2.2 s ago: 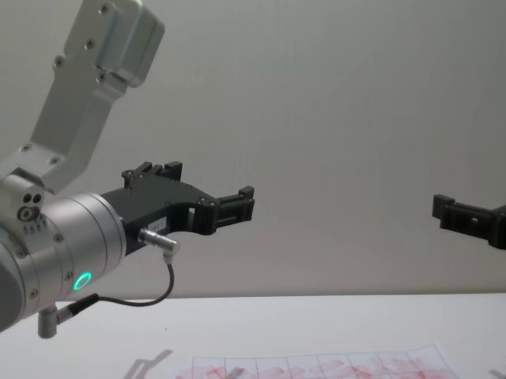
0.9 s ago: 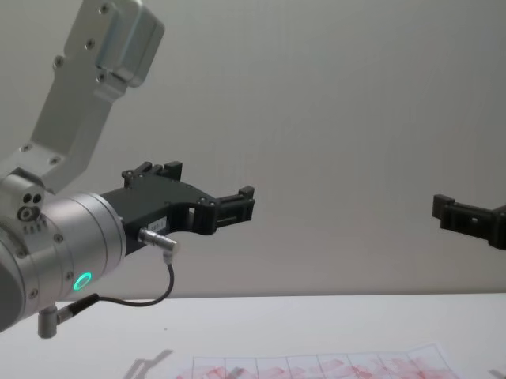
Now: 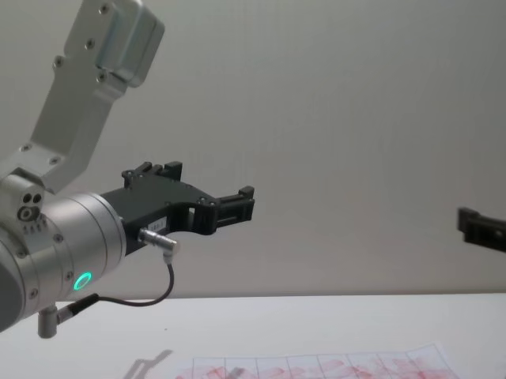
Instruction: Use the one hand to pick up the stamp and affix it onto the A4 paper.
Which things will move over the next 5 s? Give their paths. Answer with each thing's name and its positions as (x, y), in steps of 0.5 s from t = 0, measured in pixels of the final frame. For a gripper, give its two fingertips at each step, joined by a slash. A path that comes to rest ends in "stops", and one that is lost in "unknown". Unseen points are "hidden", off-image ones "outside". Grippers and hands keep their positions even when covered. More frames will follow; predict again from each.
wooden block stamp: hidden hidden hidden hidden hidden hidden hidden hidden (472, 332) (422, 350) (403, 377)
right gripper: (463, 217)/(504, 195) outside outside outside outside outside outside outside (471, 330)/(485, 321) (421, 349)/(440, 342) (399, 377)/(418, 377)

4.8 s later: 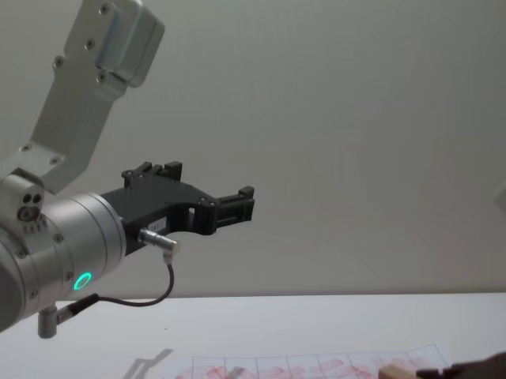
wooden block stamp: (403, 377) hidden (395, 355) (433, 307) hidden hidden hidden hidden hidden hidden hidden
right gripper: (403, 377)/(421, 377) (392, 377)/(412, 377) (396, 356)/(412, 340) (435, 306)/(451, 292) outside outside outside outside outside outside outside

